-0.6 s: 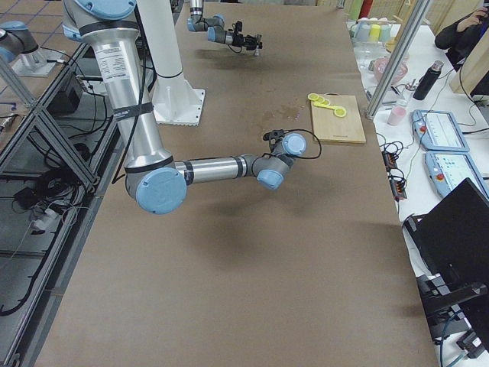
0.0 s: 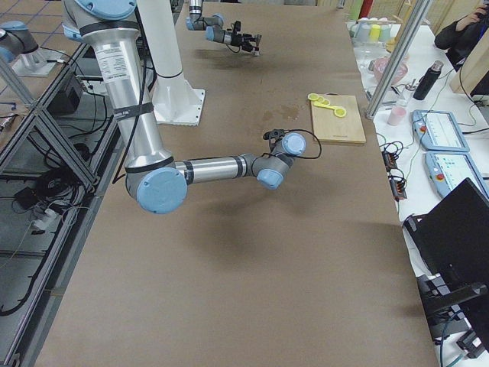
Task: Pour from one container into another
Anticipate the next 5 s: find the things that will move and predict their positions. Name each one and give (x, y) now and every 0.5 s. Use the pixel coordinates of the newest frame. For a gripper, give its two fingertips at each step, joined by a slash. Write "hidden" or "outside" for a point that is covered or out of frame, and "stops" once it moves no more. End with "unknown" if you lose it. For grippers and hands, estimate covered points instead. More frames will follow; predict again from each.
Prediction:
robot's left gripper: (259, 42)/(259, 50) (258, 33)/(258, 41) (258, 23)/(257, 31) (261, 30)/(258, 40) (284, 27)/(278, 39) (290, 7)/(288, 18) outside outside outside stops
robot's right gripper: (265, 165)/(276, 163) (262, 164)/(279, 159) (261, 156)/(279, 152) (270, 139)/(289, 136) (296, 129)/(317, 131) (321, 132)/(341, 142) (339, 157)/(353, 173) (339, 183)/(344, 203) (318, 197)/(318, 219) (299, 213)/(299, 238) (280, 225)/(279, 252)

